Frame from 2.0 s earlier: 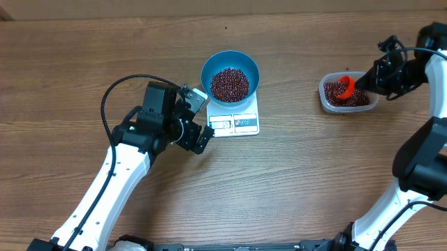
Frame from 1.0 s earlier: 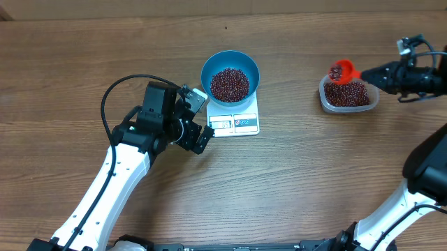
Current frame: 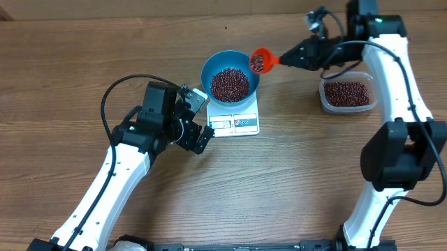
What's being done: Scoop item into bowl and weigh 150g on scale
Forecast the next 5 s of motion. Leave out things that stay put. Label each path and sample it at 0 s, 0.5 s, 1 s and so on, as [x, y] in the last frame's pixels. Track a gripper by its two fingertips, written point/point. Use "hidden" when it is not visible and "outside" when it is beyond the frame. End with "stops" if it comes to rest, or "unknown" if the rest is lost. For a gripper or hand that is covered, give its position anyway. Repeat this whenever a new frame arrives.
red measuring scoop: [265, 61] [256, 63] [246, 65] [241, 61] [237, 59] hidden [252, 52] [319, 44] [352, 62] [359, 84] [360, 91]
robot's right gripper: [280, 62]/[280, 62] [258, 69]/[258, 69] [251, 69]/[251, 69] [247, 67]/[247, 67] [246, 63]/[246, 63] [245, 62]/[245, 62] [255, 57]/[255, 57] [336, 39]/[336, 39] [360, 67]/[360, 67] [363, 87]/[364, 87] [364, 88]/[364, 88]

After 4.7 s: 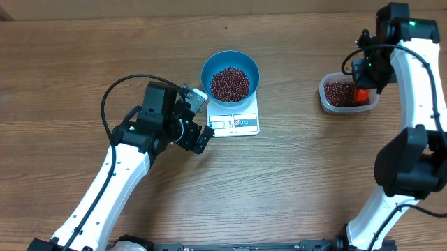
red measuring scoop: [361, 90] [360, 92] [358, 94] [352, 96] [344, 95] [343, 94] [347, 92] [356, 90] [355, 86] [355, 83] [354, 79]
robot's right gripper: [363, 87]/[363, 87] [367, 87]/[367, 87] [364, 91]/[364, 91] [346, 93]/[346, 93] [344, 90]/[344, 90] [352, 89]/[352, 89] [357, 93]/[357, 93] [370, 91]/[370, 92] [372, 89]/[372, 89] [372, 85]/[372, 85] [372, 84]/[372, 84]

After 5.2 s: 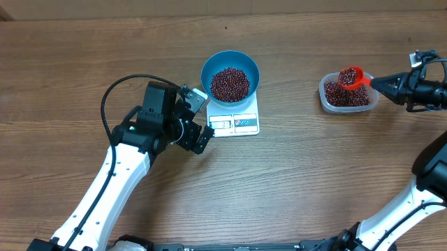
red measuring scoop: [354, 78] [354, 77] [357, 78] [354, 73] [311, 68] [258, 57] [253, 60] [248, 63] [243, 63] [238, 59] [236, 58]
robot's right gripper: [372, 84]/[372, 84] [372, 83]/[372, 83] [377, 84]/[377, 84] [370, 80]/[370, 80] [328, 72]/[328, 72] [277, 59]/[277, 59] [264, 65]/[264, 65] [255, 62]/[255, 62] [247, 69]/[247, 69] [247, 66]/[247, 66] [244, 65]/[244, 65]

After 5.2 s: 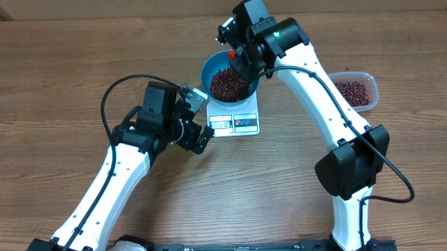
red measuring scoop: [235, 59] [257, 39] [346, 44] [362, 74] [358, 84] [355, 88] [351, 89] [347, 90] [343, 91] [351, 87] [351, 84]
robot's right gripper: [244, 64]/[244, 64] [266, 45]/[266, 45] [354, 50]/[354, 50] [369, 77]/[369, 77] [363, 85]/[363, 85] [360, 84]/[360, 84] [348, 90]/[348, 90] [339, 89]/[339, 89] [355, 90]/[355, 90] [368, 90]/[368, 90] [368, 87]/[368, 87]

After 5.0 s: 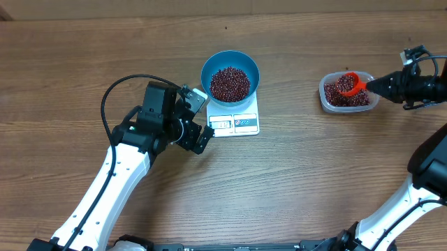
red measuring scoop: [351, 84] [343, 78] [318, 72] [279, 65] [249, 60] [242, 65] [247, 67] [250, 65] [247, 63] [243, 60] [240, 60]
robot's right gripper: [368, 87]/[368, 87] [364, 82]/[364, 82] [334, 75]/[334, 75] [295, 68]/[295, 68] [261, 61]/[261, 61] [259, 65]/[259, 65] [262, 66]/[262, 66] [264, 66]/[264, 66] [257, 66]/[257, 66] [252, 63]/[252, 63] [249, 67]/[249, 67]

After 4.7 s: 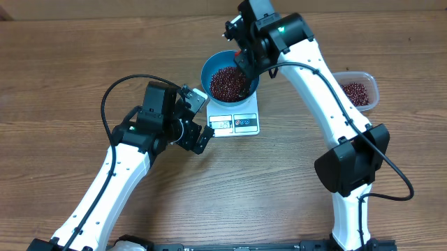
red measuring scoop: [241, 59] [240, 60] [239, 61] [246, 51] [335, 45] [359, 67] [357, 74] [353, 78] [347, 84] [343, 87] [340, 87]
robot's right gripper: [249, 65]/[249, 65] [249, 67]/[249, 67] [249, 68]/[249, 68] [249, 57]/[249, 57] [349, 44]/[349, 44] [371, 68]/[371, 68] [367, 74]/[367, 74] [361, 78]/[361, 78] [355, 84]/[355, 84] [351, 88]/[351, 88] [345, 87]/[345, 87]

